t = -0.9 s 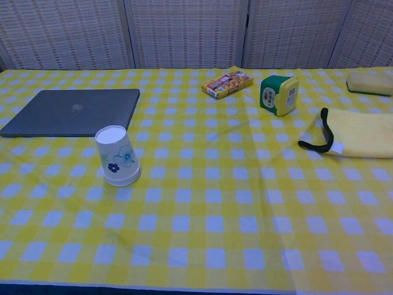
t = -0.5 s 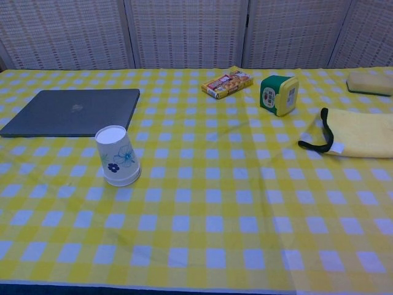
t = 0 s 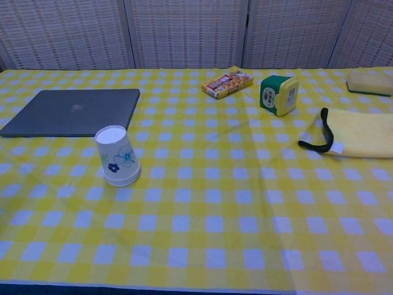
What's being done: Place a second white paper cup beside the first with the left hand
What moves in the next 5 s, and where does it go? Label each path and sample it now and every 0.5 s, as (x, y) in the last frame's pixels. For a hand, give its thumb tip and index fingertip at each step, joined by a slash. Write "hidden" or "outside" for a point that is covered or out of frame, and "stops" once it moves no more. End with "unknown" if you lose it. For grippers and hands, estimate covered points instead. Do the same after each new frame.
white paper cup with blue flowers: (117, 154) (117, 154) (117, 154) (117, 154) (117, 154) (116, 156) (115, 155) (110, 147) (85, 121) (58, 112) (41, 136)
left robot hand: outside (20, 144)/(63, 103) (40, 145)/(82, 106) (71, 147)/(111, 113) (91, 152)/(126, 123) (97, 154)/(126, 132) (100, 149)/(125, 131) (95, 140)/(120, 122) (66, 114)/(94, 93) (37, 105)/(66, 83) (19, 130)/(45, 109)

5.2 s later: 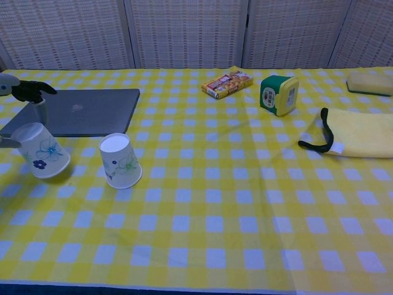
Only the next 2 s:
white paper cup with blue flowers: (41, 151) (55, 157) stops
left robot hand: (20, 145)/(44, 124) (28, 151)/(61, 122) (4, 132)/(50, 77) outside outside

